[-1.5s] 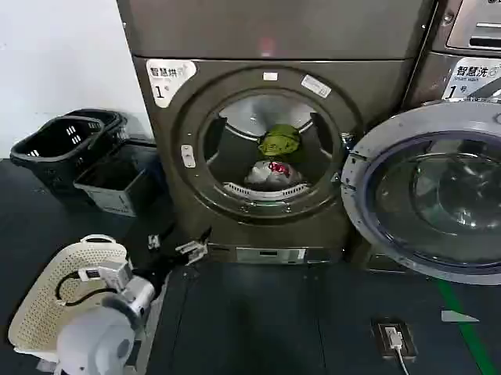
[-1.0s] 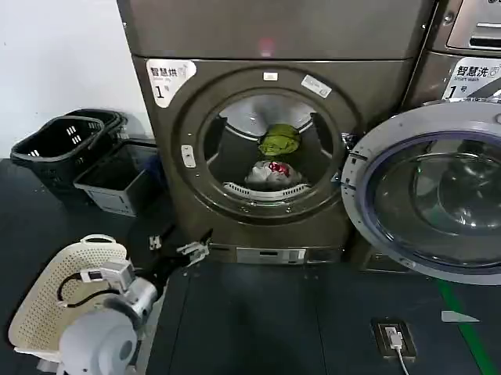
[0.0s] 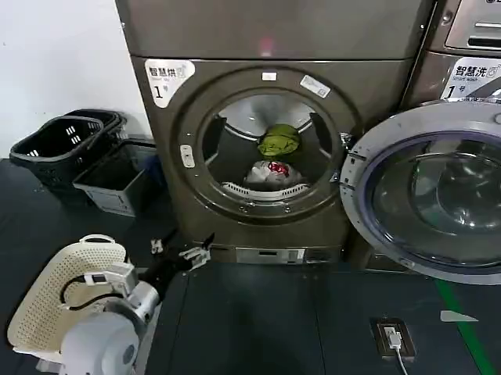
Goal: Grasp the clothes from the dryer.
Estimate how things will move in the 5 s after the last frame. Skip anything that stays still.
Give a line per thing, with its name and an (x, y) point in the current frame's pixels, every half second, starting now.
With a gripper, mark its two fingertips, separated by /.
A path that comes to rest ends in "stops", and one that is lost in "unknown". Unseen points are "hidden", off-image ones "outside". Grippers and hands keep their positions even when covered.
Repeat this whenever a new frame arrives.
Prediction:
white garment with red print: (273, 175) (269, 175) (265, 175) (257, 175) (250, 175) (245, 175) (241, 175) (237, 175) (237, 177) stops
robot's left gripper: (178, 228)/(206, 232) (183, 229)/(210, 234) (184, 228)/(212, 233) (187, 228)/(215, 233) (189, 229)/(216, 234) (189, 229)/(216, 234) (188, 230)/(216, 235) (185, 229)/(213, 234) stops

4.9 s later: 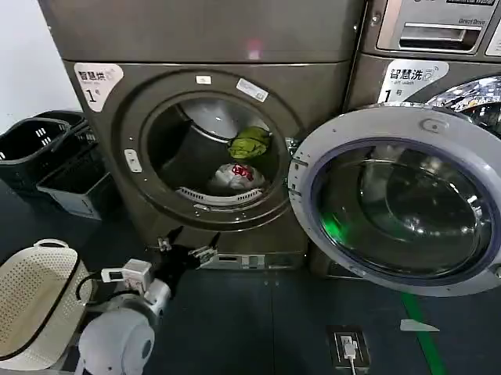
white garment with red print: (237, 179) (237, 182) (237, 185) (237, 190) (236, 195) (236, 201) (236, 209) (236, 220) (236, 231) (236, 241) (236, 246)
robot's left gripper: (185, 226)/(213, 231) (185, 223)/(213, 228) (186, 224)/(214, 229) (187, 223)/(216, 228) (188, 223)/(216, 228) (189, 223)/(217, 229) (190, 223)/(218, 229) (192, 224)/(220, 230) (193, 224)/(221, 230) (195, 221)/(223, 228) (196, 207)/(222, 221)

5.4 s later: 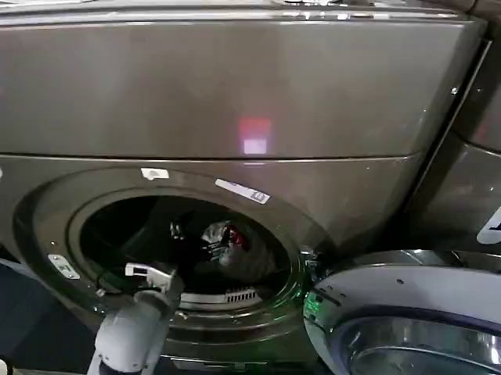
robot's left gripper: (200, 189)/(219, 209) (217, 197)/(224, 221) (221, 210)/(221, 235) (230, 211)/(228, 235) (237, 215)/(234, 238) (236, 221)/(234, 244) (237, 233)/(236, 255) (237, 239)/(237, 261) (236, 243)/(237, 262) (236, 252)/(236, 256) (236, 254)/(236, 255)

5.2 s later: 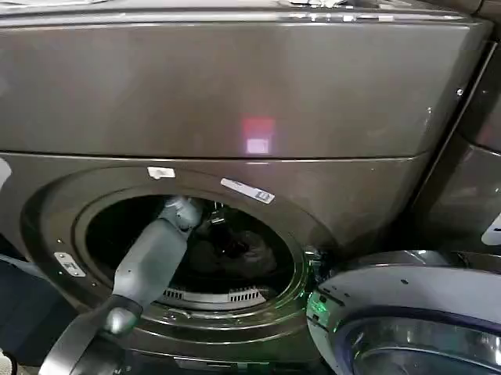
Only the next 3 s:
white garment with red print: (236, 256) (238, 249) (232, 224) (224, 225) (217, 225) (214, 227) (212, 229)
robot's left gripper: (236, 253)/(236, 254) (245, 239)/(245, 239) (247, 204)/(247, 204) (234, 183)/(234, 183) (218, 200)/(218, 200) (211, 208)/(211, 208) (209, 210)/(209, 210)

